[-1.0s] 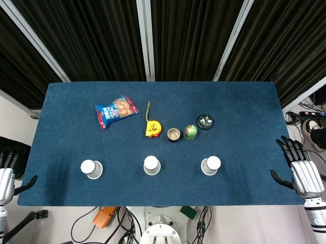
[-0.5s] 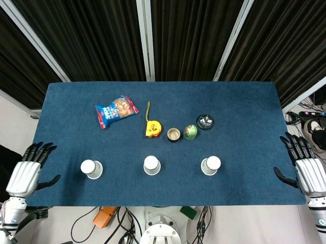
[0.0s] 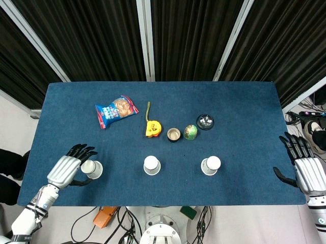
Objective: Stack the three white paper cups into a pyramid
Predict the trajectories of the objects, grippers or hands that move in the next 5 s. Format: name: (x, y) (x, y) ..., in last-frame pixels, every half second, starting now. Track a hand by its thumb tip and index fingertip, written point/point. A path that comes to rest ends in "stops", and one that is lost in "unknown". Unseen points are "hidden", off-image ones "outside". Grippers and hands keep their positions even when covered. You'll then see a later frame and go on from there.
white paper cup: (92, 169) (92, 169) (94, 168) (117, 164) (131, 164) (134, 166) stops
white paper cup: (210, 166) (210, 166) (210, 166) (210, 166) (210, 166) (210, 166) (210, 166) (210, 165) (196, 163) (162, 158) (143, 160)
left robot hand: (92, 179)/(97, 153) (90, 179)/(96, 157) (90, 176)/(94, 159) (112, 170)/(117, 154) (127, 169)/(133, 153) (130, 172)/(139, 151) (113, 169)/(120, 142) (101, 169)/(106, 141) (92, 169)/(94, 142) (80, 170)/(80, 143) (74, 171)/(73, 143)
right robot hand: (274, 167)/(280, 136) (273, 168)/(278, 137) (273, 168)/(278, 137) (275, 169)/(281, 138) (278, 170)/(284, 139) (272, 172)/(276, 141) (236, 175)/(227, 146) (218, 173)/(208, 152) (201, 169)/(192, 152) (168, 164)/(156, 147) (146, 166)/(133, 150)

